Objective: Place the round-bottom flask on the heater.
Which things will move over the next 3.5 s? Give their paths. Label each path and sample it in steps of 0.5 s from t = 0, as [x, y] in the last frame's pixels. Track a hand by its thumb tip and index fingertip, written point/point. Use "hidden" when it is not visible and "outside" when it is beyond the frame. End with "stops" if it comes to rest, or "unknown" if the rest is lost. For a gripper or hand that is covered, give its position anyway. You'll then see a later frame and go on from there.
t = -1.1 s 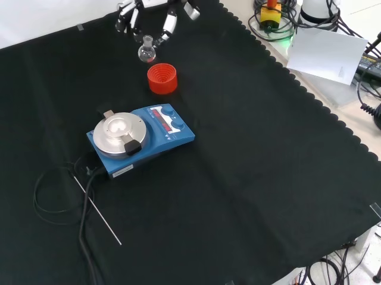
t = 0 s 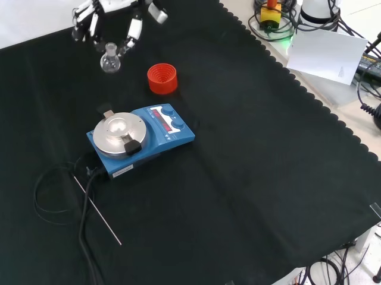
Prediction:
glass round-bottom flask: [110, 59] [115, 93] [118, 106] [118, 114] [117, 119] stops
five-fingered robot hand: [120, 53]/[102, 50] [123, 87]/[105, 84] [127, 100]/[107, 98] [126, 109]/[105, 108] [126, 112]/[105, 113] [124, 113]/[103, 115] [124, 113]/[98, 115] [126, 110]/[95, 112]

